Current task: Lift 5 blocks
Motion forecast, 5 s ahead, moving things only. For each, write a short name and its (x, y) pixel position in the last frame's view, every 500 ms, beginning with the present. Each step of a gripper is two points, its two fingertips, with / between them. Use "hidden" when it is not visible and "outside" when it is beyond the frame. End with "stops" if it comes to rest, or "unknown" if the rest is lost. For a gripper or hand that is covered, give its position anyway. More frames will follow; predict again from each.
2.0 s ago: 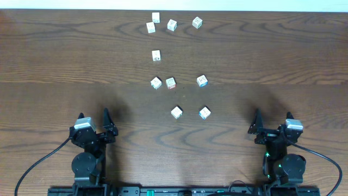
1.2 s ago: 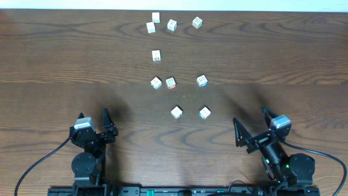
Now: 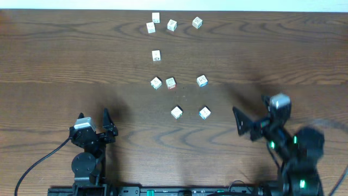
robot's right gripper: (234, 107)/(260, 96) (204, 70)/(230, 62) (190, 72)/(214, 62) (190, 83)/(209, 76) (194, 79)/(212, 73) (200, 86)/(210, 82) (198, 82)/(209, 78) (202, 83)/(207, 81) (224, 85)/(230, 84) (215, 114)/(221, 113) (207, 112)/(212, 111)

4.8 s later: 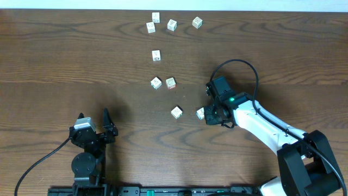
robot's right gripper: (209, 116)/(215, 115) (205, 111)/(211, 111) (203, 107)/(208, 106) (207, 111)/(215, 110) (203, 107)/(216, 106) (185, 84)/(207, 77) (166, 93)/(184, 84) (166, 90)/(178, 83) (167, 83)/(173, 80) (177, 71)/(182, 68) (227, 100)/(233, 99)

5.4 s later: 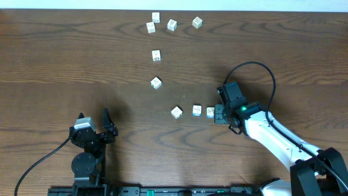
white block with blue side: (211, 112) (206, 112) (202, 113) stops
robot's right gripper: (220, 113)/(226, 113) (214, 109)/(220, 109) (206, 110)/(212, 109) (211, 107)/(218, 107) (210, 107)/(217, 107) (204, 105)/(216, 105) (198, 82)/(217, 79) (181, 71)/(200, 65) (153, 86)/(169, 75) (156, 92)/(169, 77) (154, 94)/(164, 79)

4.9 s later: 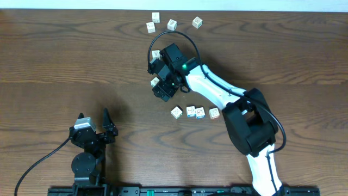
robot's left gripper: (84, 115)/(106, 110) (84, 115)/(106, 110) (84, 115)/(106, 110) (84, 115)/(106, 110) (84, 115)/(106, 110) (84, 115)/(106, 110) (85, 119)/(107, 114) (82, 103)/(105, 98) (82, 101)/(104, 96) (92, 101)/(114, 98) (113, 105)/(130, 102)
robot's right gripper: (156, 94)/(167, 80) (152, 91)/(160, 80) (149, 79)/(154, 72) (150, 82)/(157, 72) (154, 85)/(157, 80) (150, 64)/(154, 60) (217, 47)/(223, 46) (254, 52)/(263, 50) (251, 103)/(259, 104) (224, 106)/(230, 107) (230, 107)/(236, 107)

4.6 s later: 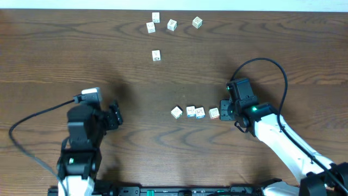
white block with red side: (214, 113) (214, 113) (214, 113) (214, 113) (210, 114) (206, 115) stops
robot's left gripper: (97, 103)/(117, 100) (121, 105)/(135, 104) (150, 113)/(159, 113) (160, 113)/(161, 113) (161, 115)/(162, 114) stops
robot's right gripper: (224, 107)/(230, 108) (229, 106)/(235, 106) (227, 108)/(233, 108) (225, 108)/(231, 108) (219, 111)/(225, 111) (211, 112)/(216, 111) (217, 112)/(223, 111) (215, 109)/(222, 108) (216, 103)/(222, 102) (217, 109)/(223, 109) (211, 111)/(220, 110)

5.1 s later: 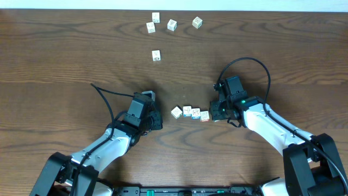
white block with red side: (204, 116) (204, 116) (204, 116) (204, 116) (203, 117) (201, 118) (200, 118) stops
white block with green side: (217, 116) (217, 116) (217, 116) (215, 117) (213, 117) (211, 118) (209, 119) (208, 119) stops
robot's right gripper: (210, 110)/(220, 109) (218, 101)/(220, 101) (229, 110)/(229, 110) (220, 114)/(220, 114) (215, 112)/(215, 112) (213, 111)/(213, 111) (215, 111)/(215, 111) (213, 123)/(213, 123) (210, 119)/(211, 119) (219, 116)/(219, 116) (218, 114)/(218, 114)

